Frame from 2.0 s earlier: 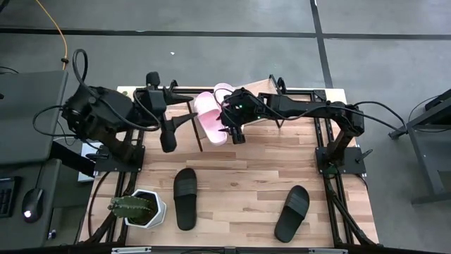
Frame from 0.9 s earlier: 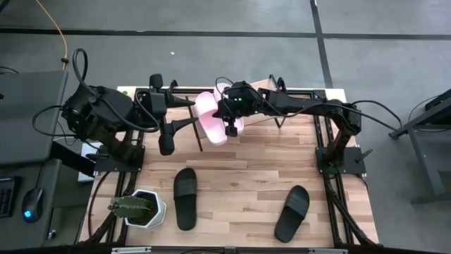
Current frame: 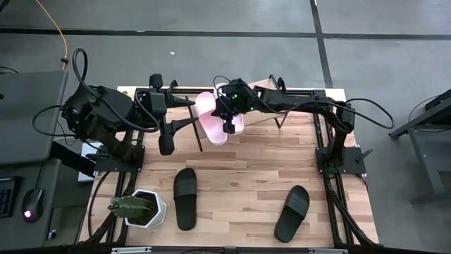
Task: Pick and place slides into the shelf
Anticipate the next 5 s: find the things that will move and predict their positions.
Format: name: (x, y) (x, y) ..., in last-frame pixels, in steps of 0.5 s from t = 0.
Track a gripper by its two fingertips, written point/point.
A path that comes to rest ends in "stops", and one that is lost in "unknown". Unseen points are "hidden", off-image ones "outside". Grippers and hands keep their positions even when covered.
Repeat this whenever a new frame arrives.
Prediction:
robot's right gripper: (212, 116)/(212, 116) (208, 114)/(208, 114) (209, 113)/(209, 113) (208, 113)/(208, 113) (205, 116)/(205, 116) (203, 117)/(203, 117) (204, 112)/(204, 112) (204, 109)/(204, 109) (204, 107)/(204, 107) (201, 123)/(201, 123) (207, 141)/(207, 141)

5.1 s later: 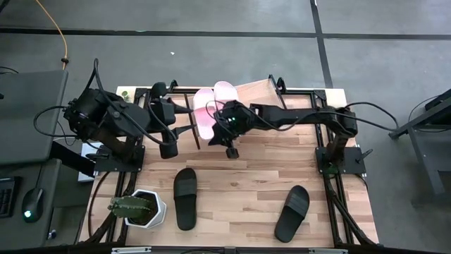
robot's left gripper: (193, 112)/(196, 125) (186, 124)/(188, 136) (186, 151)/(186, 163) (181, 166)/(181, 177) (181, 184)/(181, 195) (183, 190)/(184, 199) (189, 198)/(190, 207) (186, 194)/(187, 202) (184, 188)/(185, 196) (184, 182)/(186, 189) (186, 182)/(187, 186)
robot's right gripper: (209, 145)/(209, 145) (223, 159)/(223, 159) (227, 162)/(227, 162) (230, 170)/(230, 170) (229, 172)/(229, 172) (227, 172)/(227, 172) (227, 172)/(227, 172) (227, 172)/(227, 172) (228, 173)/(228, 173) (228, 177)/(228, 177) (228, 177)/(228, 177)

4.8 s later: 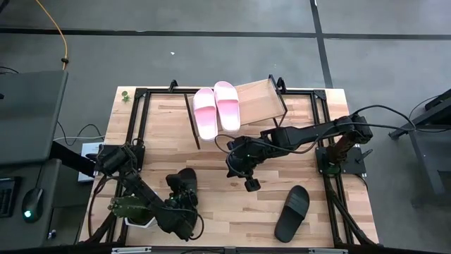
black slide: (185, 199) (186, 198) (189, 198) (199, 196) (205, 203) (200, 223) (201, 246) (202, 253) (216, 253) (223, 253) (231, 252)
robot's left gripper: (185, 180)/(187, 187) (186, 183)/(186, 184) (191, 182)/(191, 182) (203, 179)/(203, 179) (207, 186)/(208, 187) (196, 208)/(196, 208) (205, 242)/(205, 243) outside outside outside outside
robot's right gripper: (228, 177)/(228, 177) (228, 177)/(228, 177) (226, 172)/(226, 172) (231, 169)/(231, 169) (244, 175)/(244, 175) (255, 196)/(254, 196) (255, 209)/(248, 202) (258, 214)/(250, 206) (252, 224)/(245, 217) (263, 239)/(250, 228) (266, 246)/(253, 234)

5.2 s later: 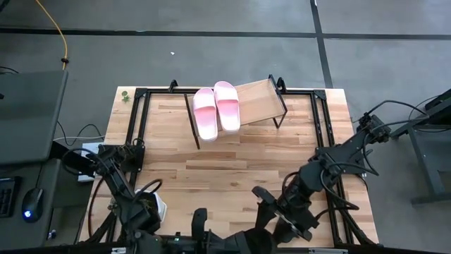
black slide: (234, 251) (238, 249) (238, 249) (234, 245) (227, 239) (224, 218) (232, 178) (242, 148) (252, 131) (263, 114) (268, 97)
robot's left gripper: (240, 252)/(240, 253) (242, 250)/(242, 251) (242, 245)/(242, 245) (238, 228)/(240, 239) (212, 212)/(219, 227) (196, 212)/(204, 227) (189, 217)/(197, 233) stops
robot's right gripper: (269, 249)/(256, 238) (267, 248)/(258, 241) (265, 246)/(263, 245) (263, 244)/(262, 243) (254, 234)/(253, 232) (251, 217)/(250, 216) (255, 182)/(255, 181) (259, 157)/(259, 156) (270, 138)/(270, 137) (277, 123)/(277, 122) (267, 107)/(267, 106)

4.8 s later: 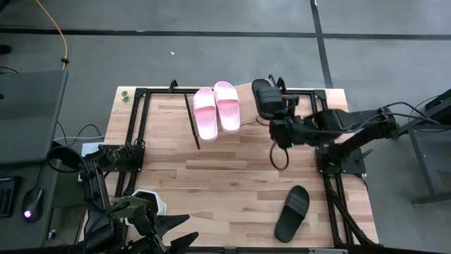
black slide: (269, 104) (265, 87) (272, 75) (274, 81) (276, 86) (276, 91) (275, 97) (273, 103) (272, 108) stops
robot's left gripper: (190, 217)/(198, 233) (190, 217)/(198, 233) (190, 217)/(198, 233) (190, 217)/(198, 233) (190, 217)/(198, 233) (190, 217)/(198, 233) (190, 217)/(198, 233) (190, 217)/(198, 233) (190, 217)/(198, 233) (190, 217)/(198, 233) (182, 204)/(191, 224)
robot's right gripper: (274, 114)/(274, 113) (265, 95)/(265, 94) (270, 82)/(270, 81) (273, 91)/(273, 90) (277, 96)/(277, 95) (279, 105)/(279, 102) (283, 115)/(282, 110) (282, 121)/(281, 111) (282, 123)/(281, 112) (279, 127)/(278, 116) (280, 132)/(280, 130)

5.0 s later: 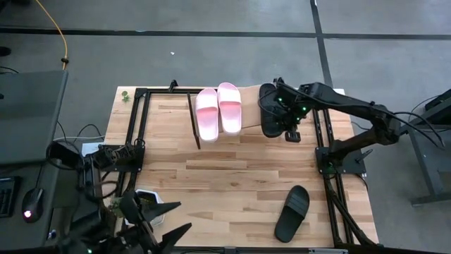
robot's left gripper: (182, 204)/(191, 224) (175, 192)/(185, 213) (175, 192)/(185, 213) (175, 192)/(185, 213) (175, 193)/(185, 214) (176, 194)/(186, 215) stops
robot's right gripper: (280, 132)/(280, 130) (280, 129)/(280, 129) (280, 121)/(280, 121) (278, 117)/(278, 117) (279, 119)/(279, 119) (267, 121)/(267, 121) (256, 115)/(256, 115) (247, 105)/(247, 105) (244, 100)/(244, 100) (241, 101)/(241, 101) (235, 103)/(235, 103)

